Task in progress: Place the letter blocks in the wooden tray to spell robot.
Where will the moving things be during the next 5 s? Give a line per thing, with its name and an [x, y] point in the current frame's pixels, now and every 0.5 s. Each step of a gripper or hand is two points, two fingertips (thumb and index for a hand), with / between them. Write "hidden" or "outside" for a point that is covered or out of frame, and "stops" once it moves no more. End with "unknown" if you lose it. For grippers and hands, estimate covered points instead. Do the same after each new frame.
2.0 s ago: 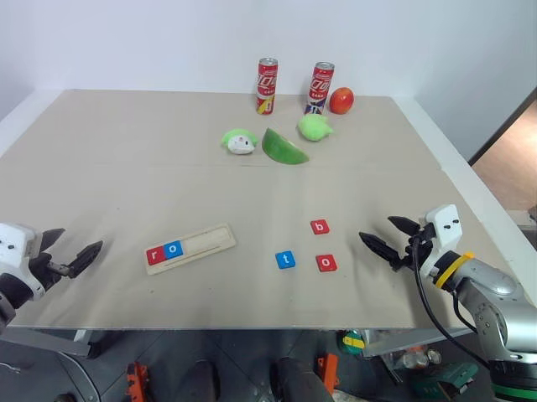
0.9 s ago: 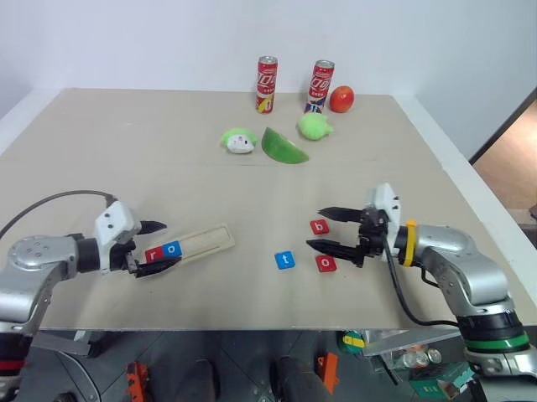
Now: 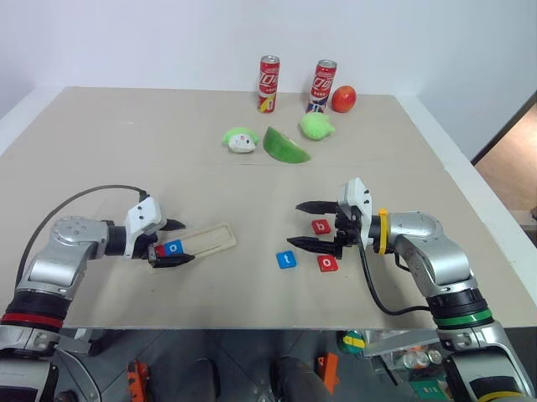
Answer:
wooden tray: [190, 249] [190, 249] [190, 249] [190, 248] [188, 247] [228, 260] [235, 256] [232, 253] stops
red letter r block: [155, 255] [155, 255] [155, 255] [155, 254] [154, 252] [192, 254] [201, 250] [198, 250] [200, 250] hidden hidden
blue letter o block: [173, 250] [173, 250] [173, 249] [172, 248] [171, 246] [210, 255] [217, 251] stops
left gripper: [185, 226]/[196, 256] [190, 230]/[199, 260] [191, 230]/[198, 260] [189, 231]/[196, 260] [187, 231]/[195, 259] [230, 244]/[227, 276] [237, 237]/[234, 272] [234, 210]/[237, 245] [227, 233]/[246, 271] [233, 236]/[255, 273] [237, 239]/[260, 276]
right gripper: [295, 207]/[286, 240] [295, 209]/[286, 241] [294, 209]/[286, 242] [296, 211]/[287, 243] [296, 212]/[288, 244] [303, 214]/[295, 245] [306, 217]/[298, 249] [324, 195]/[312, 223] [331, 193]/[302, 208] [322, 214]/[303, 221] [326, 219]/[316, 228]

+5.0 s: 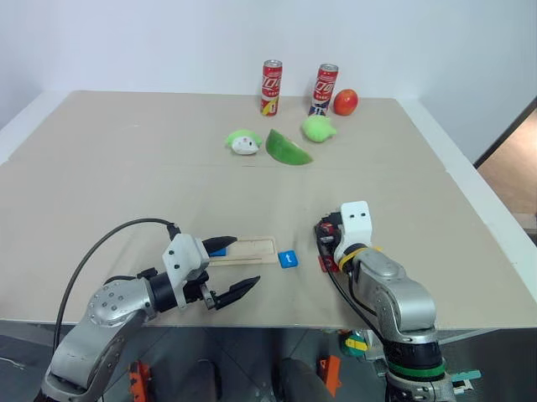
red letter b block: [327, 229] [341, 242] [342, 244] [338, 242] [337, 241] [339, 240] [342, 238] [326, 229] [278, 220] [242, 234] [233, 244]
left gripper: [237, 239]/[260, 276] [241, 242]/[263, 281] [247, 241]/[267, 282] [251, 240]/[270, 283] [251, 240]/[269, 283] [252, 241]/[270, 284] [253, 241]/[271, 284] [239, 241]/[259, 281] [208, 242]/[231, 276] [195, 246]/[220, 277] [196, 246]/[221, 275]
right gripper: [326, 219]/[316, 228] [339, 230]/[331, 241] [373, 185]/[346, 205] [345, 210]/[334, 238] [335, 220]/[330, 249] [334, 226]/[329, 251] [336, 229]/[330, 246] [319, 220]/[312, 234] [269, 211]/[263, 226] [232, 225]/[228, 241] [223, 235]/[222, 251]
hand on the left: outside outside outside [3, 266]/[10, 279] [5, 271]/[16, 288] [1, 286]/[12, 302] [1, 291]/[11, 305] [1, 301]/[8, 312] outside outside outside

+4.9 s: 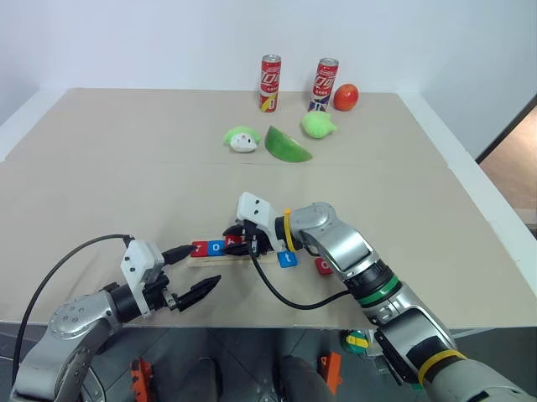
left gripper: [196, 246]/[222, 276] [194, 244]/[221, 273] [195, 246]/[221, 276] [198, 249]/[223, 280] [196, 250]/[220, 282] [196, 250]/[220, 282] [196, 250]/[221, 282] [203, 253]/[226, 286] [210, 261]/[230, 298] [226, 263]/[241, 307] [229, 267]/[244, 312]
right gripper: [222, 234]/[222, 250] [223, 234]/[220, 254] [225, 224]/[219, 251] [241, 247]/[240, 251] [230, 257]/[228, 261] [227, 250]/[225, 254] [231, 255]/[229, 258] [251, 240]/[247, 250] [283, 216]/[275, 236] [310, 234]/[307, 266] [317, 253]/[316, 281]

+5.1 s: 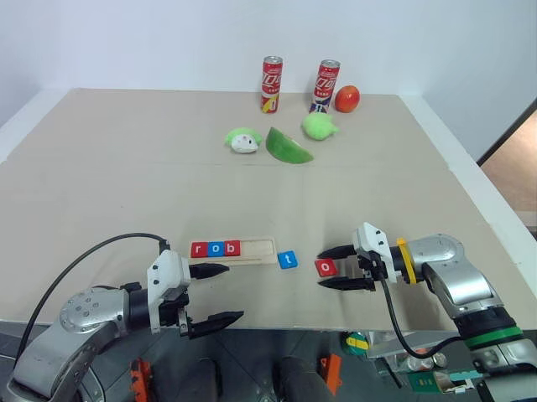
red letter o block: [326, 267] [321, 269] [255, 244] [248, 245] [248, 245] [248, 247] [249, 248] [246, 247] stops
left gripper: [229, 268]/[244, 312] [224, 255]/[241, 295] [212, 240]/[235, 269] [208, 241]/[233, 269] [207, 242]/[232, 270] [207, 243]/[232, 271] [206, 249]/[231, 279] [209, 245]/[233, 276] stops
right gripper: [317, 256]/[317, 283] [318, 260]/[314, 276] [252, 234]/[249, 253] [244, 235]/[241, 253] [243, 237]/[241, 254] [243, 213]/[237, 244] [265, 232]/[258, 244] [255, 241]/[253, 245] [248, 246]/[246, 250] [258, 243]/[256, 246] [252, 245]/[250, 248]

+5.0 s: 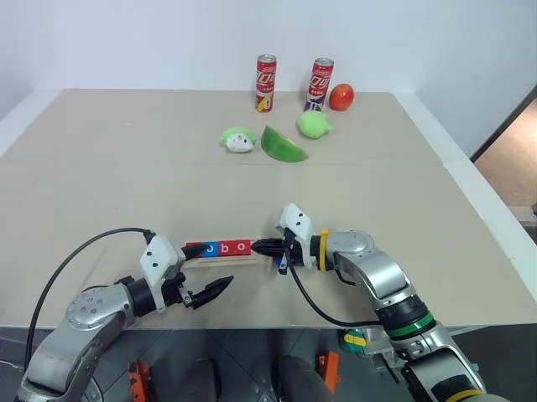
blue letter t block: [284, 259] [285, 259] [285, 259] [284, 265] [275, 254] [261, 247] [260, 244] [262, 241] [263, 240] [261, 241] [268, 240]
left gripper: [209, 245]/[234, 276] [218, 257]/[236, 296] [221, 258]/[238, 296] [220, 255]/[239, 292] [220, 255]/[240, 291] [218, 254]/[239, 290] [218, 254]/[238, 290] [218, 254]/[239, 290] [219, 253]/[240, 289] stops
right gripper: [252, 245]/[250, 248] [294, 228]/[293, 256] [279, 236]/[281, 271] [279, 255]/[278, 273] [270, 245]/[268, 262] [257, 238]/[254, 255] [256, 235]/[253, 253] [258, 232]/[255, 250] [259, 231]/[257, 249] [257, 232]/[254, 250] [263, 231]/[262, 249]

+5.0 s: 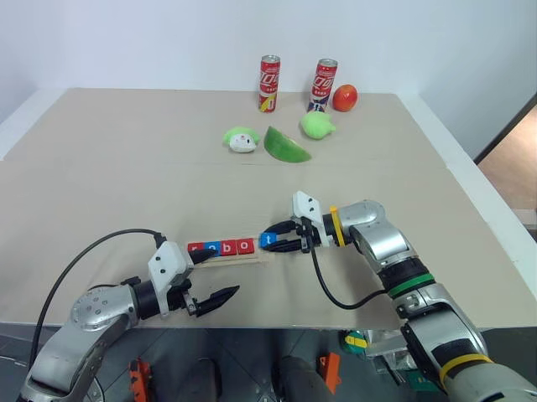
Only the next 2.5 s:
right gripper: [263, 231]/[262, 249] [258, 234]/[255, 252] [258, 231]/[258, 260] [282, 204]/[273, 211] [271, 221]/[269, 225] [268, 230]/[266, 234]

